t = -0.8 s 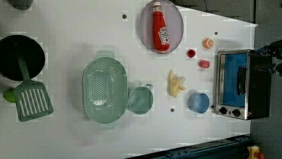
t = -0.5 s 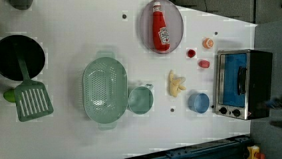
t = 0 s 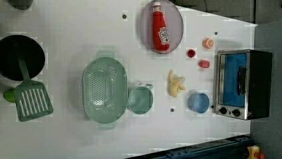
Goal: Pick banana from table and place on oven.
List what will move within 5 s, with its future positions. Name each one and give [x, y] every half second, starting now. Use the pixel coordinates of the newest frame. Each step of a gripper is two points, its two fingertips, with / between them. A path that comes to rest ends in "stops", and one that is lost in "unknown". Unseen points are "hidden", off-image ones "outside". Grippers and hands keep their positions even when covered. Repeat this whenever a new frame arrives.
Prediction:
plush peeled banana: [176, 84] [176, 84] [176, 84] [175, 85] [172, 87] [176, 82] [197, 78] [251, 79] [278, 86] [277, 83] [275, 90]
black robot gripper: outside outside [187, 83]/[200, 96] [175, 82]/[187, 94] [164, 88]/[175, 98] [169, 87]/[174, 93] [189, 84]/[193, 89] [242, 86]/[247, 94] [273, 89]/[277, 96] [271, 88]/[275, 94] [270, 96]/[275, 102]

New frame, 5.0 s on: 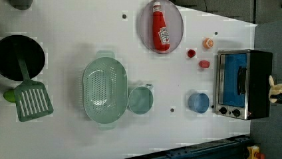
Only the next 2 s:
plush peeled banana: [275, 90] [267, 91] [263, 91] stops
black robot gripper: [270, 97]/[275, 103] [273, 89]/[279, 106] [275, 86]/[281, 108] outside outside

